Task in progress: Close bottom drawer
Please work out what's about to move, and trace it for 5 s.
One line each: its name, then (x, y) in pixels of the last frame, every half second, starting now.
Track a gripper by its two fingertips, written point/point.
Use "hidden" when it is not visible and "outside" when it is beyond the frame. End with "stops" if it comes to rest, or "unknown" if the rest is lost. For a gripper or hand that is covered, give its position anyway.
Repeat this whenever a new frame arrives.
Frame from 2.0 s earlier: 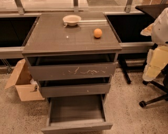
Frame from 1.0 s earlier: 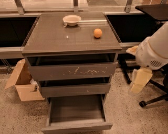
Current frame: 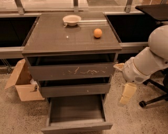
white robot gripper with yellow fingers: (114, 66)/(121, 105) (104, 85)/(112, 115) (95, 104)/(102, 126) (93, 115)/(97, 123) (94, 118)/(96, 120) (92, 123)/(93, 125) (89, 130)/(90, 132) (87, 133)/(89, 133) stops

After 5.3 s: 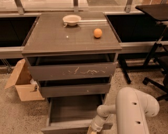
grey bottom drawer: (77, 114) (77, 112) (77, 110) (76, 109) (76, 109) (76, 109) (76, 109) (76, 104) (76, 101) (76, 99) (76, 99)
white robot gripper with yellow fingers: (87, 133)/(90, 133) (88, 127)/(93, 133) (89, 122)/(96, 133) (91, 121)/(96, 133) (91, 124)/(93, 132) (92, 122)/(93, 125) (92, 120)/(94, 122) (94, 110)/(97, 125) (94, 105)/(99, 123) (95, 103)/(99, 121) (95, 104)/(100, 122)

